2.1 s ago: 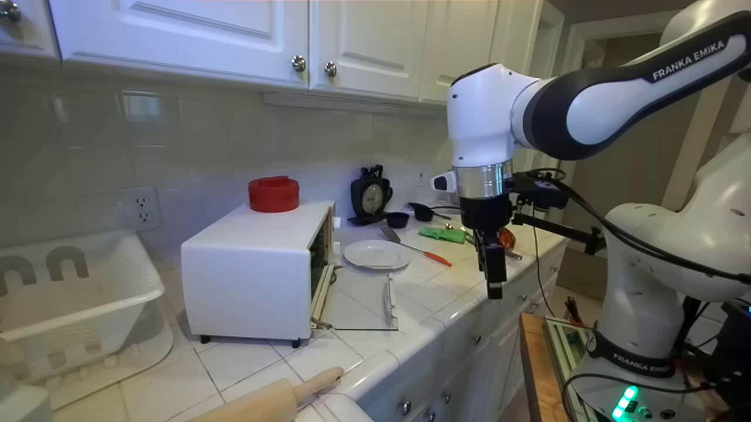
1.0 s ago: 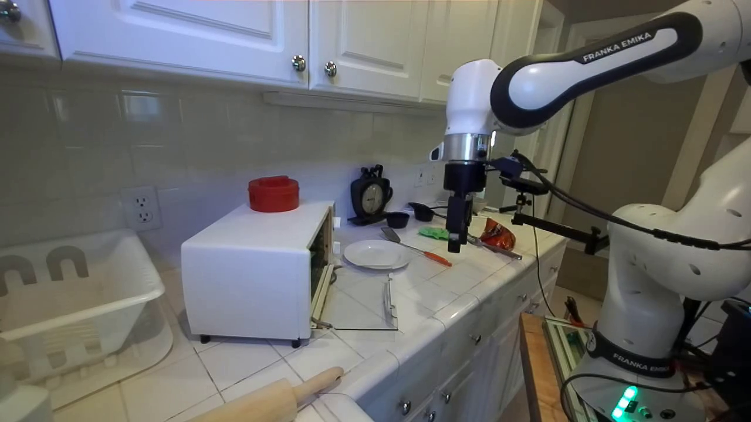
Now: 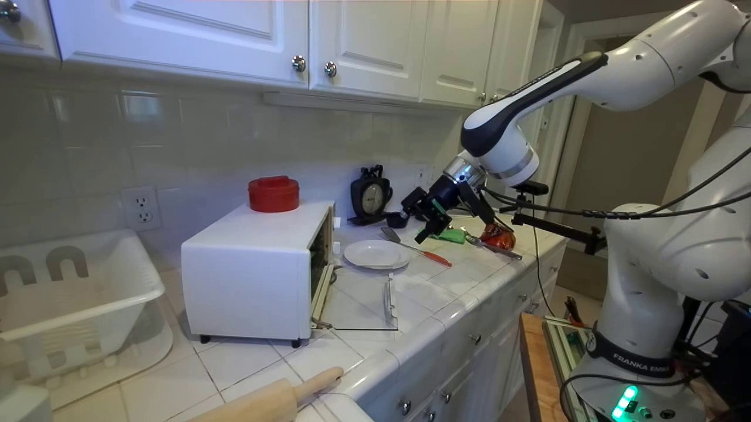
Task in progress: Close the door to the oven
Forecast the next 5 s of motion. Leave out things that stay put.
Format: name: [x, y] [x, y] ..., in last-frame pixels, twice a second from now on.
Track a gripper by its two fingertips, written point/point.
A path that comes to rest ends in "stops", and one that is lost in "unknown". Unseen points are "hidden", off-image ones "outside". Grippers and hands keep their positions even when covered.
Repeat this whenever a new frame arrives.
gripper: [417, 241]/[398, 227] [414, 252]/[395, 233] [419, 269]/[398, 250] [420, 274]/[401, 256] [419, 273]/[399, 256] [415, 273]/[397, 254] [406, 276]/[390, 256] [399, 285]/[384, 265] [391, 279]/[377, 260] [387, 276]/[374, 257] [381, 270]/[371, 249]

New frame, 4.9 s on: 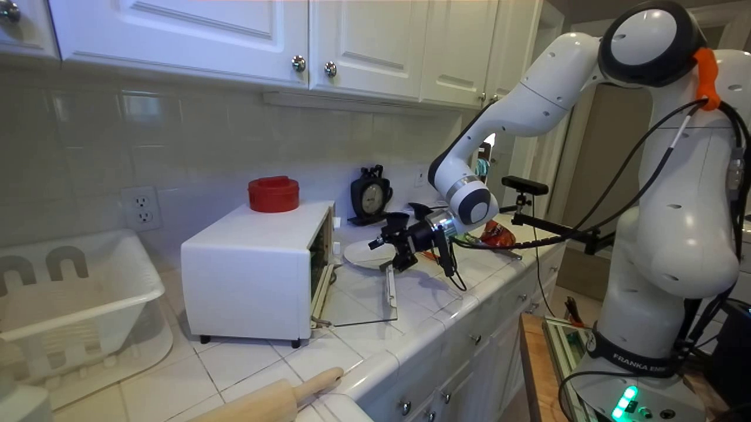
glass toaster oven door: [359, 293] [356, 284] [347, 272] [336, 265] [329, 262] [322, 259] stops
gripper: [381, 271]/[371, 250] [375, 260]/[367, 237] [370, 244]/[364, 219] [366, 231]/[362, 206] [364, 231]/[359, 207] [385, 220]/[371, 205] [397, 228]/[382, 228] [399, 242]/[388, 251] [392, 235]/[382, 245] [375, 228]/[369, 243] [361, 223]/[354, 237]

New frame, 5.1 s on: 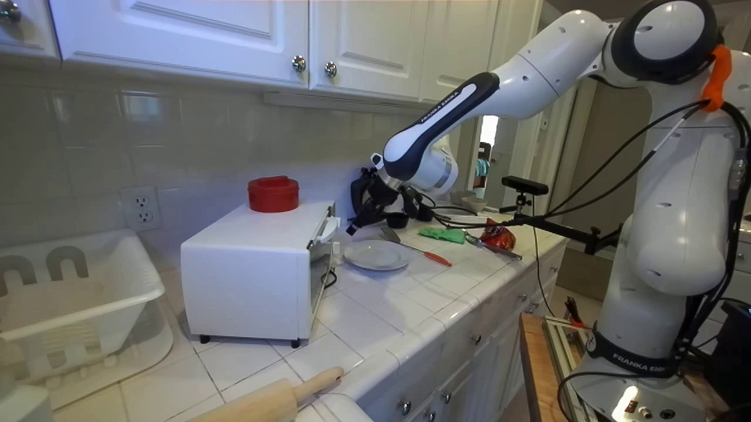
gripper: [357, 221]/[350, 233] [348, 210]/[340, 219] [351, 213]/[343, 224] [347, 213]/[339, 227] [346, 211]/[339, 224] [348, 209]/[341, 226] [345, 215]/[339, 232] stops

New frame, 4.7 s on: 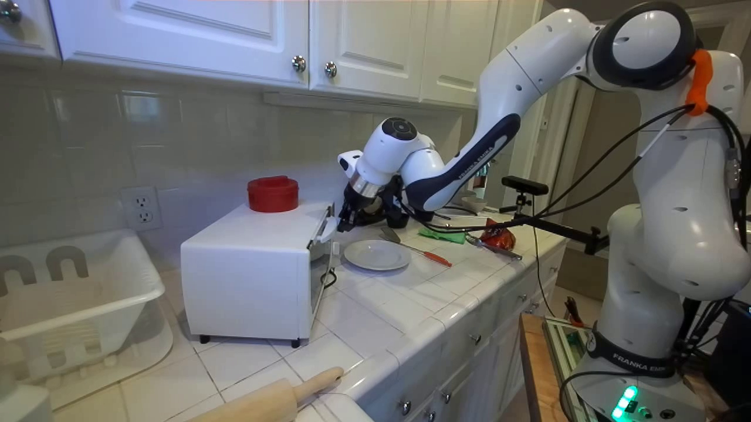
gripper: [341, 217]/[339, 230] [339, 214]/[338, 230] [338, 217]/[337, 228] [338, 218]/[336, 228] [338, 219]/[335, 227] [338, 220]/[336, 226] [338, 221]/[336, 226] [339, 222]/[336, 226] [342, 223]/[337, 231] [348, 227]/[342, 240] [349, 233]/[344, 247]

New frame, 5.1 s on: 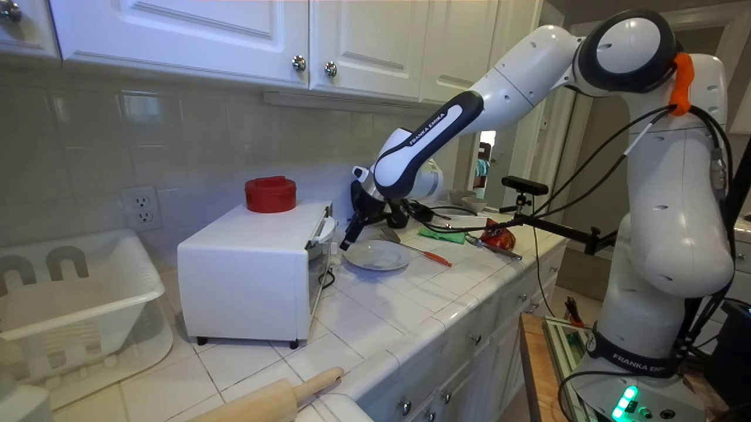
gripper: [348, 234]/[343, 248] [344, 232]/[339, 246] [344, 232]/[339, 246] [340, 238]/[336, 248] [336, 241]/[333, 248] [337, 244]/[334, 251] [336, 243]/[334, 248] [337, 248]/[336, 251] stops

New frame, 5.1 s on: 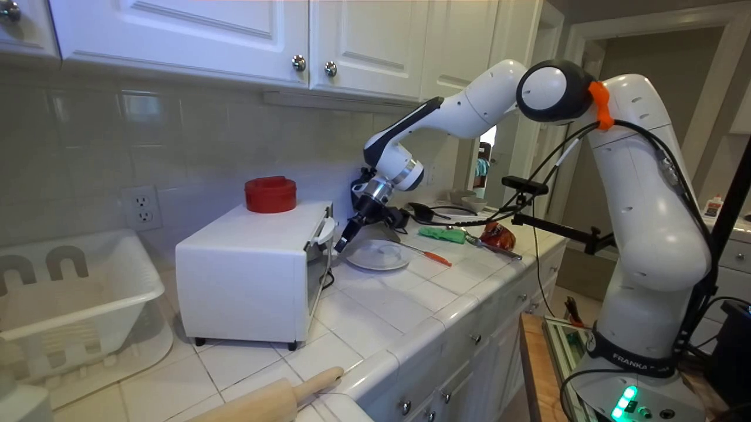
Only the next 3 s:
gripper: [339, 252]/[339, 252] [340, 253]/[340, 252] [338, 252]/[338, 249] [338, 250]/[335, 255] [361, 250]/[357, 263] [383, 234]/[380, 249] [405, 201]/[404, 208]

